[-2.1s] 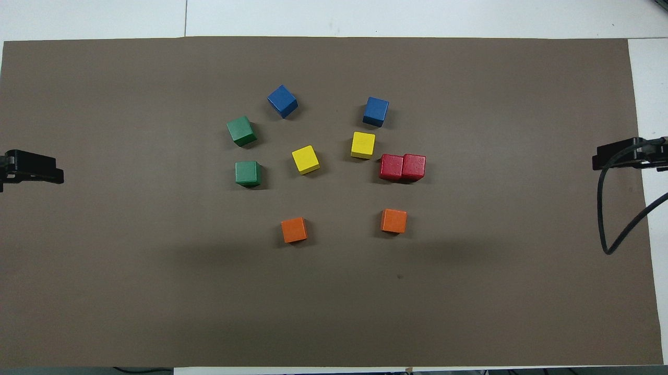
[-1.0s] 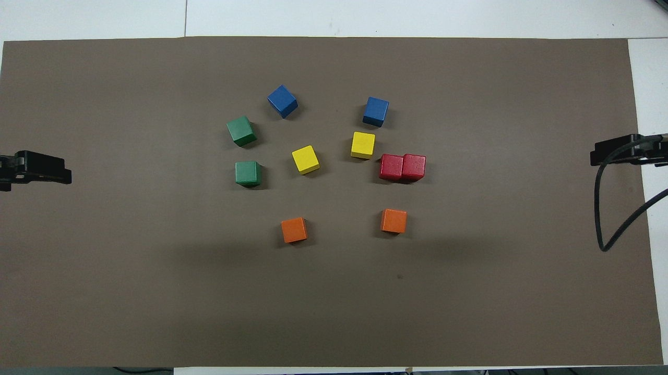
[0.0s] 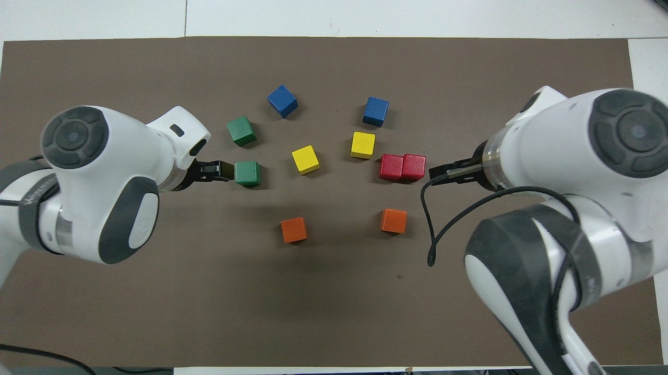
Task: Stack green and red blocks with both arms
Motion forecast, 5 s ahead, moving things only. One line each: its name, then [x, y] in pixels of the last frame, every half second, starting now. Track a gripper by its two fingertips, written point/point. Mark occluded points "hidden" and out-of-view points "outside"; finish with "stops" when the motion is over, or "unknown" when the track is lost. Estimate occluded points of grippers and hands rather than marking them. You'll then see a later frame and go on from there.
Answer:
green block: [247, 174] [247, 174] [247, 174] [247, 174] [247, 174] [208, 165] [166, 155] [97, 167] [78, 179] [84, 181] [86, 181]
red block: [413, 168] [413, 168] [413, 168] [413, 168] [413, 168] [413, 168] [413, 168] [413, 168] [414, 167] [456, 146] [523, 129]
robot's left gripper: [222, 175]/[179, 177] [247, 176]/[209, 177] [267, 178]/[231, 180] [268, 178]/[233, 180] [266, 179]/[243, 179] [260, 173]/[239, 173] [189, 161]/[165, 164] [96, 179]/[73, 181] [95, 187]/[72, 189] [99, 188]/[77, 187] [100, 190]/[76, 188]
robot's right gripper: [494, 167]/[444, 175] [450, 155]/[416, 185] [434, 141]/[411, 177] [423, 144]/[404, 178] [428, 162]/[417, 198] [433, 164]/[422, 200] [427, 151]/[416, 186] [418, 150]/[407, 184] [417, 158]/[410, 179] [439, 141]/[431, 161] [561, 127]/[539, 136]

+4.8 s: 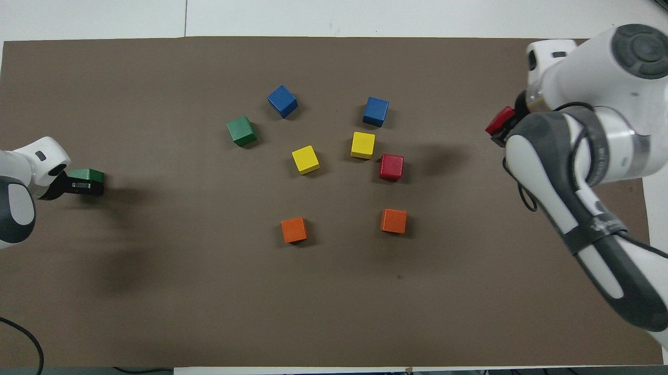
green block: [241, 131] [241, 131] [241, 131] [241, 131] [241, 131] [241, 131] [241, 131] [241, 132] [238, 132] [186, 131] [97, 154]
red block: [503, 122] [547, 138] [529, 152] [528, 157] [528, 161] [527, 161] [527, 161] [527, 161] hidden [527, 161] [527, 161]
robot's left gripper: [99, 189]/[78, 188] [101, 190]/[66, 186] [93, 150]/[52, 146] [194, 124]/[154, 139] [237, 114]/[205, 134] [243, 106]/[213, 128] [250, 112]/[220, 132] [245, 117]/[224, 130] [245, 118]/[227, 129] [200, 116]/[178, 124] [106, 144]/[82, 144]
robot's right gripper: [514, 117]/[498, 135] [563, 135]/[540, 139] [542, 150]/[519, 151] [539, 159]/[518, 160] [540, 161]/[518, 162] [537, 162]/[517, 163] [546, 160]/[511, 164] [552, 147]/[509, 149] [464, 153]/[420, 149] [435, 154]/[395, 149] [417, 162]/[379, 156]

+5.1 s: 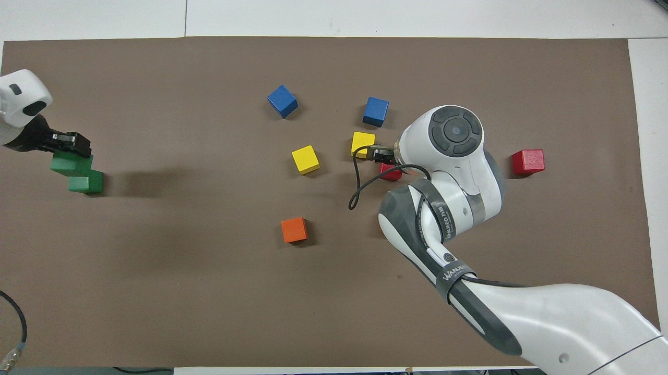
green block: [71, 162] [68, 178] [64, 177] [68, 177] stops
red block: [391, 168] [391, 168] [391, 168] [400, 164] [449, 148] [540, 135] [553, 141] [547, 153] [541, 156] stops
robot's left gripper: [86, 152]/[62, 151] [82, 167]/[60, 166] [76, 166]/[53, 165] [81, 168]/[59, 167] [82, 167]/[59, 166] [85, 167]/[50, 165] [77, 158]/[37, 155] [57, 145]/[12, 145] [49, 160]/outside [53, 178]/outside [63, 174]/[7, 178]
robot's right gripper: [417, 164]/[380, 158] [416, 168]/[380, 162] [413, 169]/[378, 164] [411, 169]/[384, 165] [460, 141]/[437, 141] [568, 126]/[543, 129] [565, 140]/[542, 142] [559, 152]/[537, 154] [552, 154]/[529, 156] [551, 154]/[529, 156] [563, 153]/[524, 156]

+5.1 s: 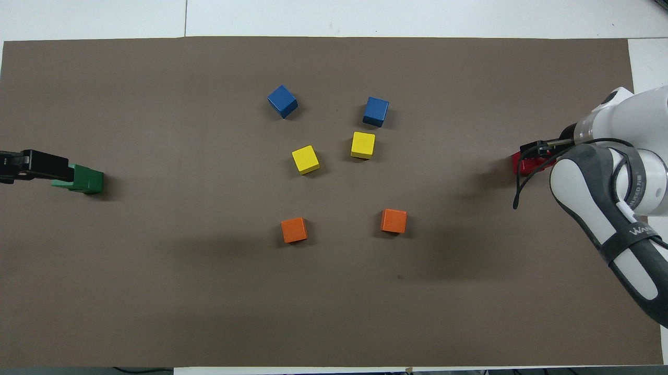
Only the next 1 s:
robot's right gripper: [564, 151]/[525, 155] [590, 139]/[541, 146] [628, 162]/[566, 168]

